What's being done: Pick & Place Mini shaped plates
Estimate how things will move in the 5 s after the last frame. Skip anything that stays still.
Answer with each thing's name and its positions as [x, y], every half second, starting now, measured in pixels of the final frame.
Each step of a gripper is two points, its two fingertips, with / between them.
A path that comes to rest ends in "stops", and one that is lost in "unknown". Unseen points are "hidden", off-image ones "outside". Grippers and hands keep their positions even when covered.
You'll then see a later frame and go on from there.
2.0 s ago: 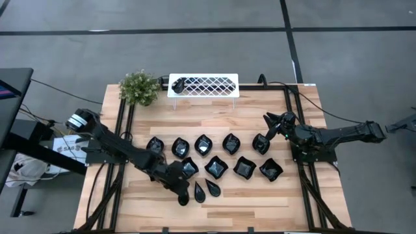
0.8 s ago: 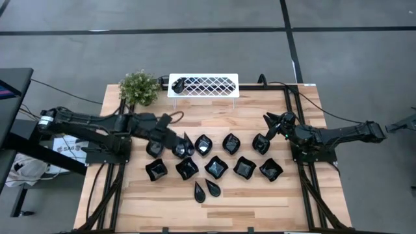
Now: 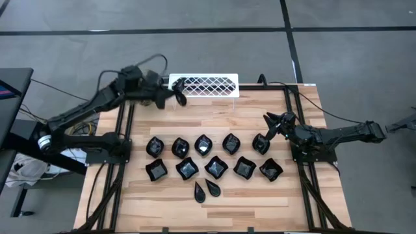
black teardrop plate: [180, 96] [173, 79] [180, 81] [181, 78] [179, 81] [179, 84] stops
left gripper: [177, 92]/[176, 94] [170, 76]/[168, 78] [179, 79]/[177, 81] [181, 79]/[178, 80] [179, 81]/[175, 82] [178, 84]/[175, 85] [179, 84]/[174, 86] [180, 83]/[173, 87] [179, 86]/[170, 92] [177, 92]/[166, 101] [175, 103]/[162, 114]

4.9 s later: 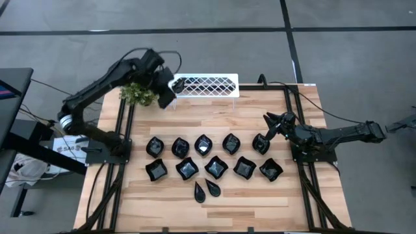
left gripper: [175, 96]/[162, 108] [177, 128]/[159, 139] [185, 157]/[168, 165] [193, 181]/[177, 189] [196, 188]/[189, 203] [200, 196]/[200, 217] [200, 194]/[201, 216] [198, 187]/[203, 205] [203, 179]/[202, 198] [208, 185]/[209, 199] [209, 187]/[209, 200]
right gripper: [263, 116]/[267, 112] [261, 118]/[265, 114] [259, 121]/[262, 118] stops

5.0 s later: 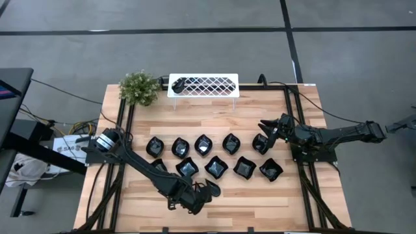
black teardrop plate: hidden hidden hidden hidden [200, 193] [200, 193] [200, 192] [201, 193] [202, 193] [202, 185] [200, 135]
left gripper: [209, 187]/[209, 200] [209, 185]/[208, 198] [208, 183]/[206, 196] [207, 182]/[203, 195] [207, 182]/[201, 195] [206, 184]/[200, 195] [205, 187]/[200, 194] [203, 190]/[200, 192] [203, 190]/[200, 192] [202, 181]/[199, 183] [198, 134]/[195, 136]

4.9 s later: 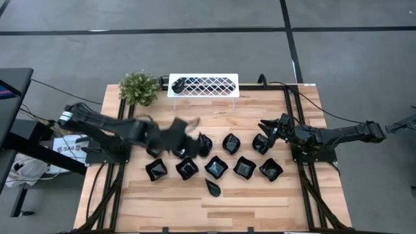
black teardrop plate: [203, 144] [187, 96] [177, 75] [175, 73] [177, 77] [178, 80] [179, 83] stops
left gripper: [201, 144]/[198, 146] [185, 94]/[182, 96] [176, 74]/[173, 77] [174, 72]/[172, 75] [176, 76]/[173, 78] [178, 80]/[175, 82] [178, 82]/[176, 84] [178, 82]/[175, 84] [178, 82]/[174, 84] [180, 80]/[172, 86] [180, 79]/[170, 88]

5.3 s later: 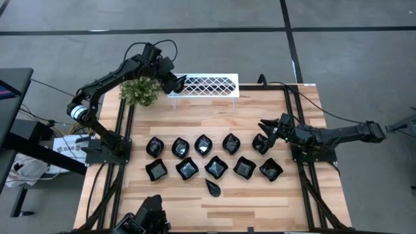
left gripper: [179, 81]/[170, 91] [179, 81]/[168, 93] [179, 82]/[169, 93] [180, 87]/[168, 98] [175, 105]/[162, 116] [177, 126]/[164, 137] [184, 150]/[170, 158] [191, 170]/[177, 174] [198, 175]/[186, 167] [208, 184]/[198, 178] [211, 183]/[211, 202]

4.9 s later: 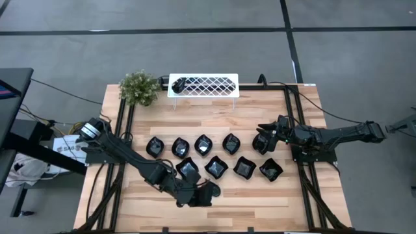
left gripper: [212, 185]/[211, 205] [209, 174]/[211, 189] [216, 170]/[214, 188] [218, 179]/[215, 194] [218, 178]/[214, 193] [218, 177]/[213, 192] [219, 180]/[214, 193] [218, 181]/[213, 193] stops

